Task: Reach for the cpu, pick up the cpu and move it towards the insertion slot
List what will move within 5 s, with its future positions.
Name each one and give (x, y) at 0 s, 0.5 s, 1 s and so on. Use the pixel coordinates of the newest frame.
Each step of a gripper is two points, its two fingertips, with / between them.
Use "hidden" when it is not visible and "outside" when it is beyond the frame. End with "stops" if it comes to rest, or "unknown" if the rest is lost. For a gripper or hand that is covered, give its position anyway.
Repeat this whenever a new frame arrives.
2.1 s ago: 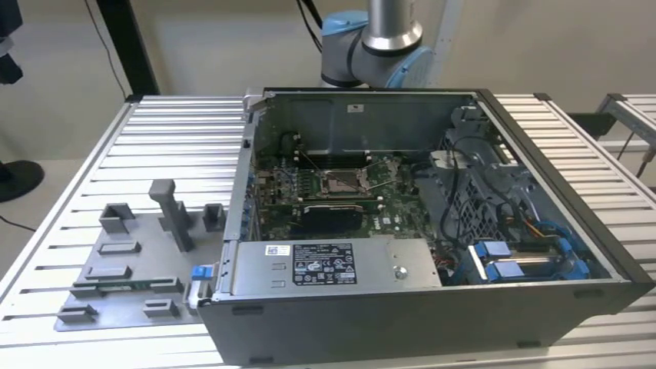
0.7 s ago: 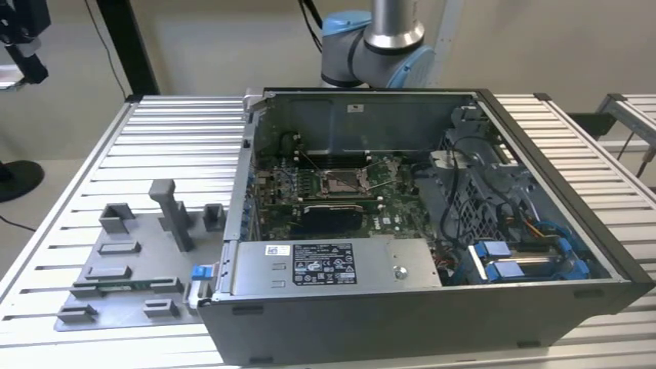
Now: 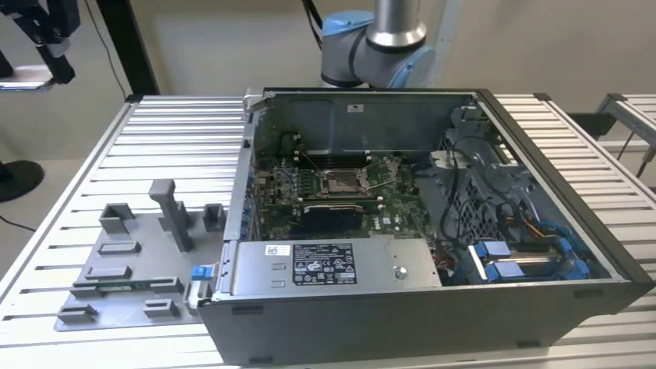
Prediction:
silver square CPU: (25, 78) (43, 78) (60, 78) (76, 78) (88, 78) (98, 78) (109, 78) (119, 78) (129, 78) (140, 77) (152, 77)
gripper: (45, 79)/(45, 79) (65, 79)/(65, 79) (78, 79)/(78, 79) (94, 79)/(94, 79) (107, 79)/(107, 79) (115, 79)/(115, 79) (126, 79)/(126, 79) (135, 79)/(135, 79) (145, 79)/(145, 79) (156, 79)/(156, 79) (166, 79)/(166, 79)

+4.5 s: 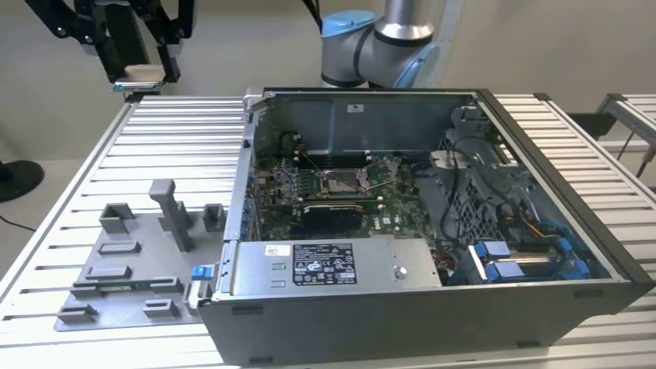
silver square CPU: (140, 77) (152, 77) (164, 77) (176, 77) (189, 77) (201, 78) (213, 78) (225, 86) (242, 93) (261, 100) (283, 105)
gripper: (156, 79)/(156, 79) (166, 79)/(166, 79) (176, 79)/(176, 79) (186, 79)/(186, 79) (199, 79)/(199, 79) (212, 79)/(212, 79) (224, 80)/(224, 80) (235, 86)/(235, 86) (247, 94)/(247, 94) (268, 101)/(268, 101) (288, 107)/(288, 107)

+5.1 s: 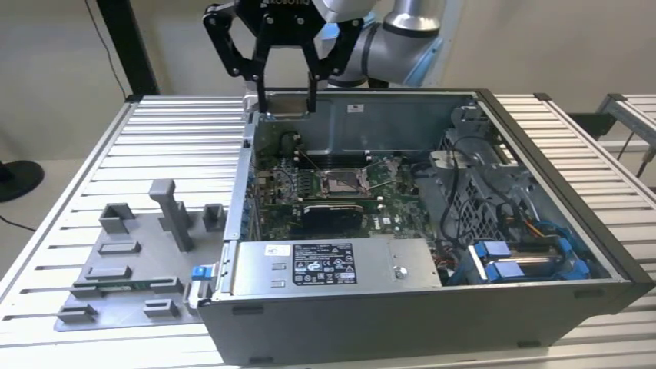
silver square CPU: (287, 107) (306, 110) (325, 114) (348, 118) (358, 121) stops
gripper: (293, 108)/(293, 108) (313, 112)/(313, 112) (332, 116)/(332, 116) (351, 120)/(351, 120) (368, 122)/(368, 122) (370, 123)/(370, 123) (370, 124)/(370, 124) (369, 127)/(369, 127) (365, 130)/(365, 130) stops

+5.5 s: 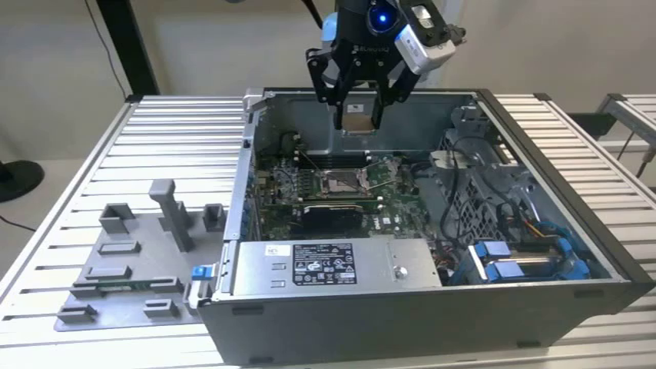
silver square CPU: (357, 123) (355, 120) (354, 118) (353, 116) (351, 114) (350, 112) (350, 109) (349, 107) (349, 104) (349, 99) (350, 94)
gripper: (361, 126)/(361, 126) (359, 123)/(359, 123) (358, 120)/(358, 120) (357, 118)/(357, 118) (355, 117)/(355, 117) (353, 115)/(353, 115) (352, 113)/(352, 113) (352, 110)/(352, 110) (352, 107)/(352, 107) (353, 101)/(353, 101) (353, 94)/(353, 94)

